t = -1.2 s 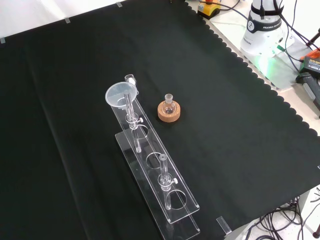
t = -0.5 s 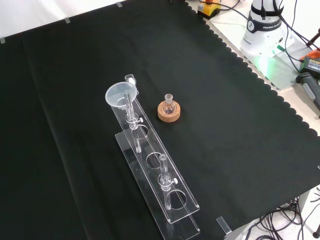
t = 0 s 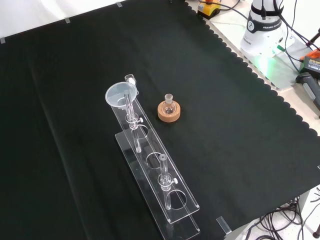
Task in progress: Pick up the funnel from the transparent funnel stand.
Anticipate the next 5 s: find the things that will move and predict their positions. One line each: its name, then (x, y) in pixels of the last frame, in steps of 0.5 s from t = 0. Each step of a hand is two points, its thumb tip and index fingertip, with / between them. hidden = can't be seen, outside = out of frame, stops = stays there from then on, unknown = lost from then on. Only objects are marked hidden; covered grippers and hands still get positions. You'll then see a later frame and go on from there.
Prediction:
five-fingered robot hand: outside outside outside outside (162, 51)/(113, 41) (152, 70)/(103, 63) (144, 86)/(96, 80) (137, 94)/(91, 89) (139, 99)/(95, 96) (143, 104)/(101, 103) (145, 105)/(104, 102)

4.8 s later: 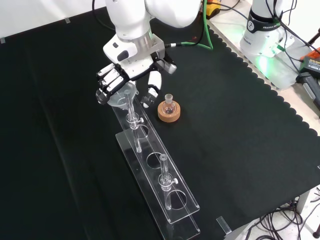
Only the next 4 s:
translucent plastic funnel: (122, 96) (132, 94) (130, 93) (130, 94) (131, 90) (136, 80) (140, 70) (150, 46) (164, 17)
transparent funnel stand: (155, 167) (161, 167) (161, 167) (160, 167) (161, 167) (162, 167) stops
glass tube with white stopcock: (134, 121) (142, 119) (142, 119) (141, 119) (142, 119) (145, 119) (148, 118) stops
five-fingered robot hand: (145, 105)/(102, 102) (145, 105)/(107, 101) (142, 97)/(106, 89) (142, 100)/(106, 97) (143, 101)/(108, 97) (146, 96)/(113, 86) (148, 87)/(116, 75) (156, 64)/(124, 46) (170, 34)/(137, 14)

